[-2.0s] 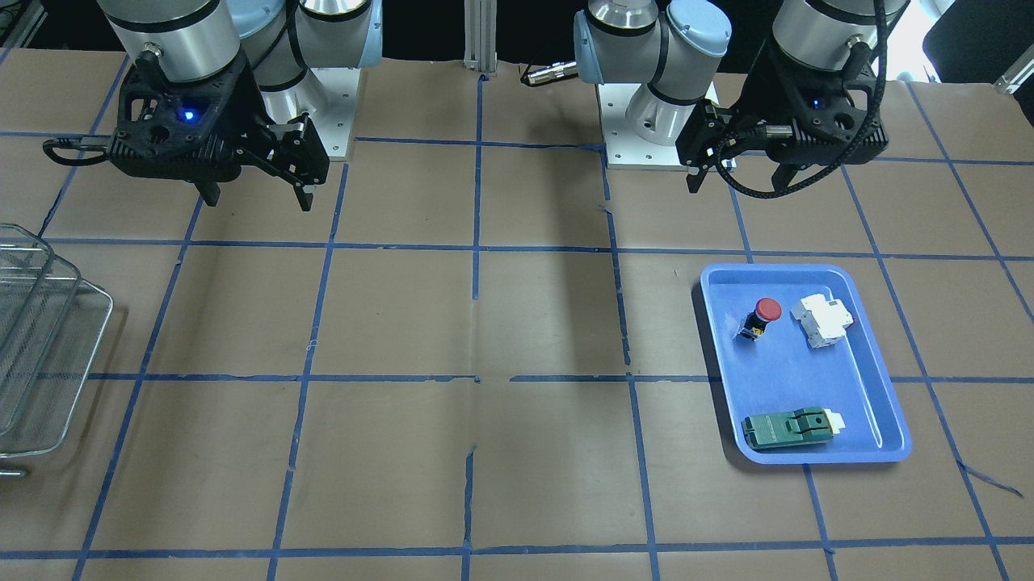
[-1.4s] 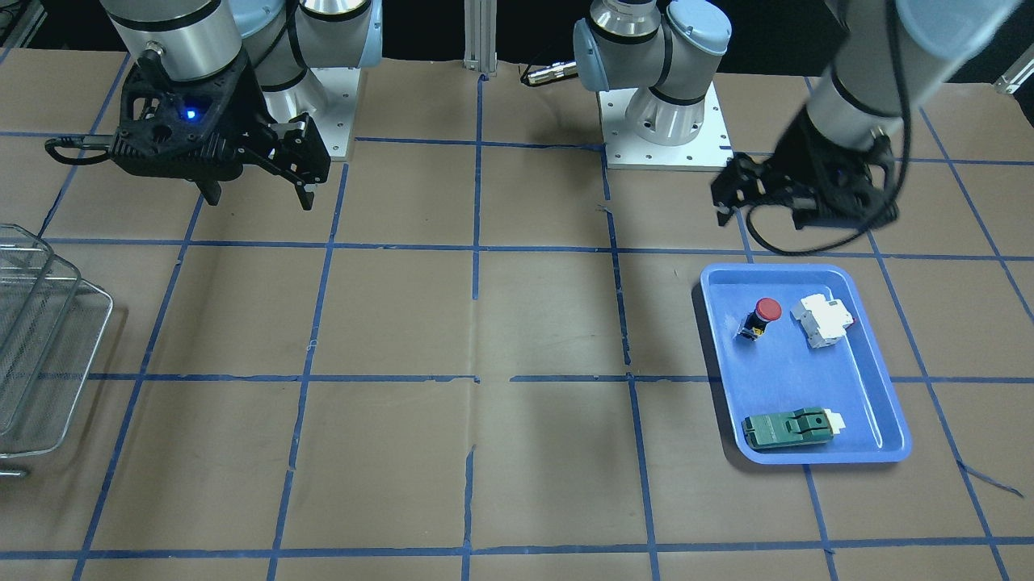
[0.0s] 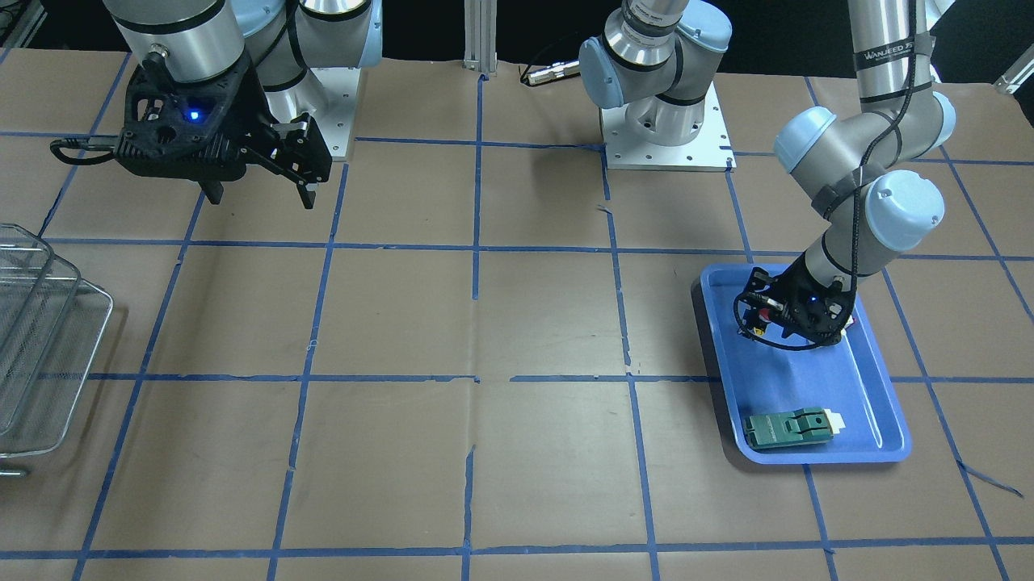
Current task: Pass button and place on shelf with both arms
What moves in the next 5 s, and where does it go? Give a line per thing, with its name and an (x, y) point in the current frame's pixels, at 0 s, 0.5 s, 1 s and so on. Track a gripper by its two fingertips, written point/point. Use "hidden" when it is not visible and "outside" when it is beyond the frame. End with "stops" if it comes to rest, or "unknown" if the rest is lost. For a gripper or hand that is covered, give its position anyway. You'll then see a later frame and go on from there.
red push button: (759, 318) (702, 295) (645, 272) (575, 241) (491, 201) (448, 178) (442, 171) stops
robot's left gripper: (787, 333)/(744, 312) (770, 323)/(750, 313) (703, 289)/(687, 278) (545, 240)/(540, 227) (470, 196)/(469, 180) (452, 187)/(453, 171) (449, 183)/(450, 166) stops
robot's right gripper: (307, 204)/(222, 199) (308, 204)/(223, 199) (303, 203)/(217, 198) (282, 172)/(193, 165) (264, 146)/(169, 144) (308, 104)/(221, 120) (270, 95)/(200, 124) (227, 90)/(195, 141) (253, 111)/(244, 172) (325, 125)/(328, 179) (381, 122)/(386, 170)

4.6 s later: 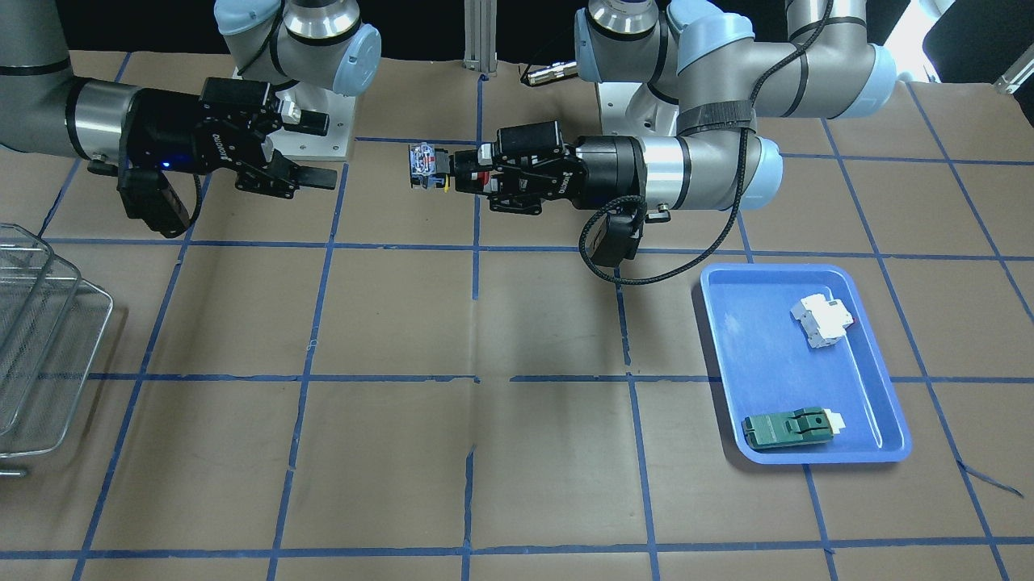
red push button: (441, 166) (441, 163) (441, 161) (441, 161) (441, 161) (441, 161) (399, 178) (337, 199) hidden hidden hidden
robot's left gripper: (449, 180)/(449, 162) (448, 177)/(448, 159) (447, 175)/(447, 155) (447, 174)/(447, 155) (447, 175)/(447, 156) (447, 176)/(447, 157) (459, 188)/(460, 144) (516, 230)/(513, 192) (594, 279)/(570, 259) (636, 273)/(584, 258) (725, 221)/(652, 217)
robot's right gripper: (331, 127)/(337, 178) (399, 117)/(403, 166) (415, 126)/(417, 175) (416, 135)/(417, 182) (427, 142)/(425, 169) (427, 145)/(426, 163) (422, 144)/(420, 163) (340, 176)/(330, 189) (184, 202)/(162, 208) (3, 223)/outside outside

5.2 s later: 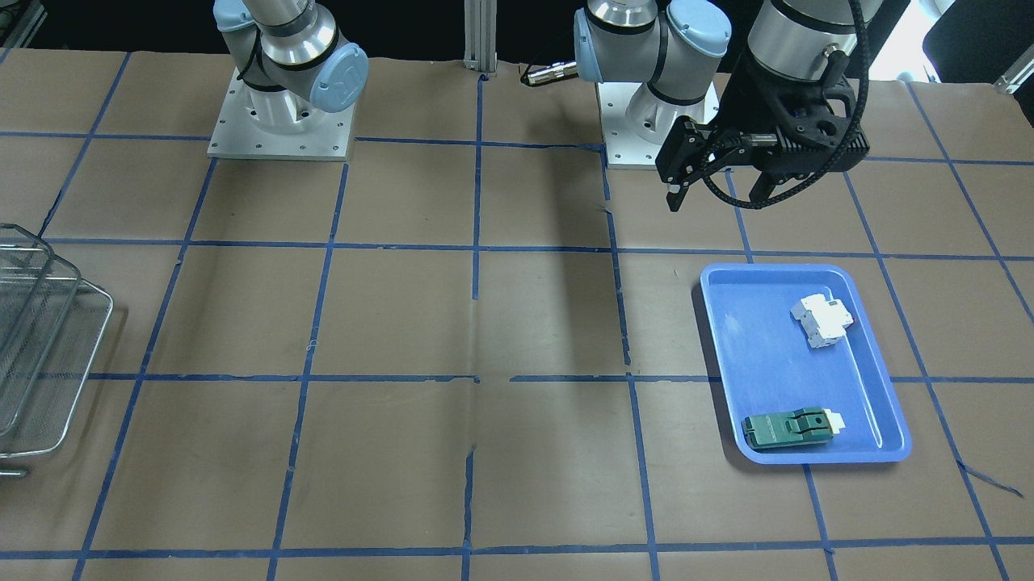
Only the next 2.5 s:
robot's left gripper: (747, 206)/(672, 208) (759, 199)/(683, 203) (762, 191)/(686, 194) stops
robot's right gripper: outside outside outside (50, 231)/outside (225, 212)/(137, 208) (283, 209)/(199, 200)

